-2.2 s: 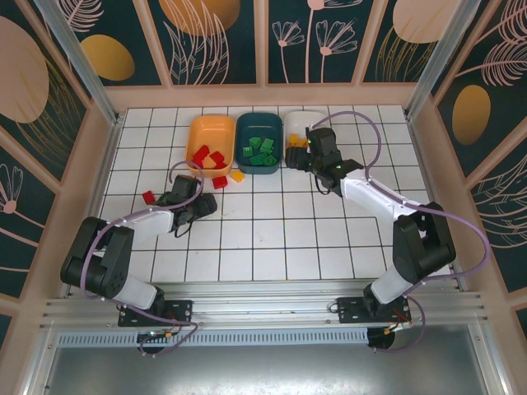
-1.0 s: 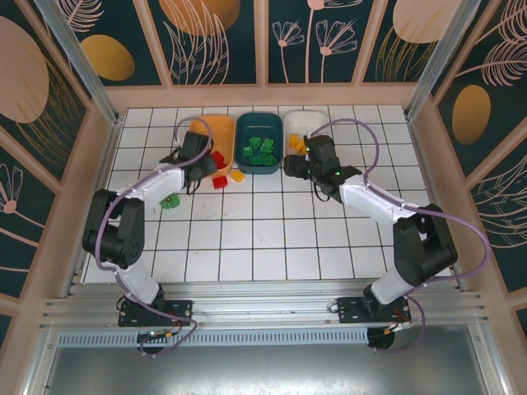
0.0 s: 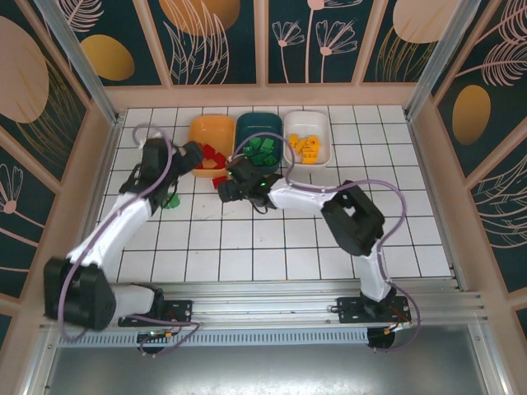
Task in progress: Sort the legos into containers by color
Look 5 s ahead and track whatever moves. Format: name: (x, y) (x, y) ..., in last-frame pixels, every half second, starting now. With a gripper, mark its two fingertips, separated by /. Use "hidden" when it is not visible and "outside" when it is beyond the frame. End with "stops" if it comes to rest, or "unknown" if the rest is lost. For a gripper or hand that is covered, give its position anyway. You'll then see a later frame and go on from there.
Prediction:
red lego brick: (220, 182) hidden hidden hidden hidden hidden (220, 157) stops
robot's left gripper: (170, 164)/(195, 149) (146, 203)/(170, 185) (147, 205)/(172, 187) (153, 202)/(176, 185) (157, 212)/(179, 194) (157, 214)/(179, 195) (138, 201)/(156, 181) (137, 195)/(152, 184) (145, 196)/(155, 190) (147, 192)/(154, 187) (193, 150)/(199, 146)
robot's right gripper: (225, 189)/(247, 182) (209, 186)/(229, 180) (212, 186)/(230, 181) (214, 183)/(226, 181) (213, 176)/(225, 173) (204, 150)/(224, 146) (219, 160)/(240, 155) (239, 180)/(259, 176) (245, 176)/(265, 173) (246, 176)/(266, 172) (250, 173)/(271, 171)

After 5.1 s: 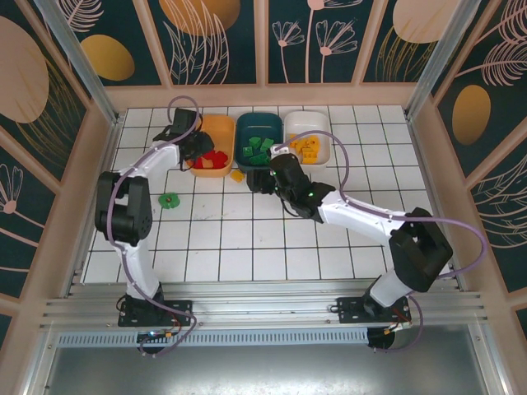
robot's left gripper: (199, 149)/(207, 145) (202, 141)/(220, 131) (185, 167)/(206, 155) (185, 174)/(206, 163) (185, 176)/(206, 165) (187, 179)/(207, 168) (191, 181)/(210, 170) (166, 196)/(188, 181) (154, 216)/(177, 200) (163, 200)/(183, 184) (170, 187)/(187, 174)
robot's right gripper: (252, 173)/(273, 171) (244, 179)/(266, 175) (236, 180)/(256, 175) (232, 177)/(250, 173) (236, 178)/(244, 175) (239, 183)/(246, 180) (302, 142)/(311, 143) (296, 143)/(316, 145) (282, 161)/(303, 161) stops

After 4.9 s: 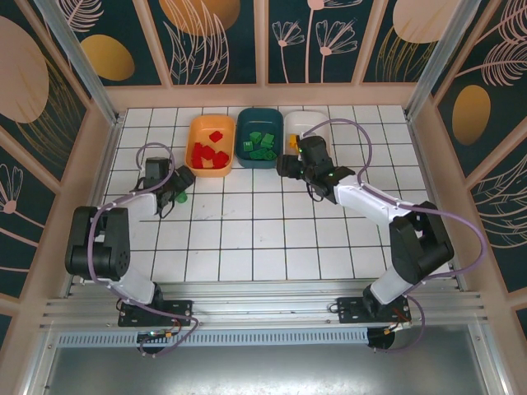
green flower-shaped lego: (178, 196) hidden hidden hidden (260, 151) stops
robot's left gripper: (169, 190)/(187, 176) (168, 200)/(185, 190) (174, 195)/(184, 190) (212, 181)/(222, 179) (252, 143)/(264, 140) (233, 125)/(259, 121) (158, 167)/(185, 157) (136, 189)/(167, 178) (137, 199)/(168, 192) (136, 189)/(167, 182) (135, 183)/(164, 176)
robot's right gripper: (283, 161)/(303, 162) (283, 161)/(303, 161) (283, 162)/(303, 162) (293, 166)/(312, 167) (308, 167)/(327, 170) (312, 161)/(334, 164) (310, 148)/(339, 150) (334, 151)/(360, 159) (325, 171)/(354, 169) (346, 183)/(376, 183) (354, 181)/(382, 184)

